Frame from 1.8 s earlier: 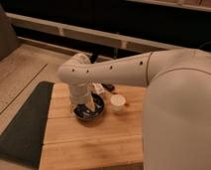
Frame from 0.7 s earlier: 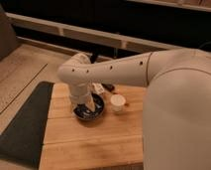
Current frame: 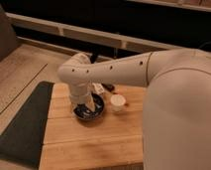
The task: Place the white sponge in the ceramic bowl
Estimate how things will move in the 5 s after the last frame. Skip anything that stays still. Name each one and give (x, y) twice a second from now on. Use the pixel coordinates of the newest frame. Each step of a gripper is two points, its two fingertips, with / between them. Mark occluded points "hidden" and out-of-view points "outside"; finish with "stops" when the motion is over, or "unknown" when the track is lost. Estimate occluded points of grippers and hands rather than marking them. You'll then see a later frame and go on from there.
robot's right gripper: (74, 113)/(94, 110) (74, 111)/(94, 109) (78, 87)/(96, 81) (80, 75)/(97, 68) (77, 77)/(91, 68) (74, 79)/(86, 70) (71, 83)/(82, 73) (69, 87)/(79, 78) (71, 90)/(82, 82) (74, 92)/(85, 84) (76, 94)/(88, 87)

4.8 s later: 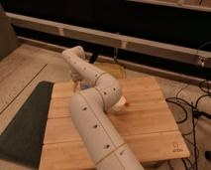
blue and white sponge: (86, 87) (85, 88) (83, 87) (77, 82) (70, 76) (67, 73) (66, 71) (65, 68) (64, 68) (64, 68) (68, 69)
robot's right gripper: (75, 93)/(86, 86) (79, 93)/(87, 88) (82, 91)/(83, 90) (76, 85)/(77, 85) (69, 77)/(69, 77) (64, 69)/(65, 69) stops

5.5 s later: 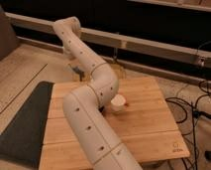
blue and white sponge: (78, 70) (75, 70) (72, 71) (70, 71) (70, 71) (70, 71) (73, 71) (79, 75) (77, 76) stops
robot's right gripper: (77, 69)/(78, 69) (72, 71)/(73, 71) (68, 70)/(69, 70) (68, 70)/(69, 70) (68, 70)/(69, 70) (68, 70)/(69, 70) (70, 71)/(71, 70) (78, 74)/(79, 73) (76, 76)/(76, 76) stops

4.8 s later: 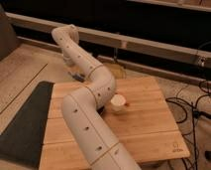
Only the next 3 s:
blue and white sponge: (77, 76) (77, 76) (77, 76) (85, 73) (85, 69) (84, 71) (82, 72)
robot's right gripper: (75, 76)/(76, 76) (76, 76)/(76, 76) (76, 76)/(76, 76) (83, 72)/(84, 72) (83, 69)/(84, 68) (82, 70)/(82, 70) (75, 73)/(76, 72)

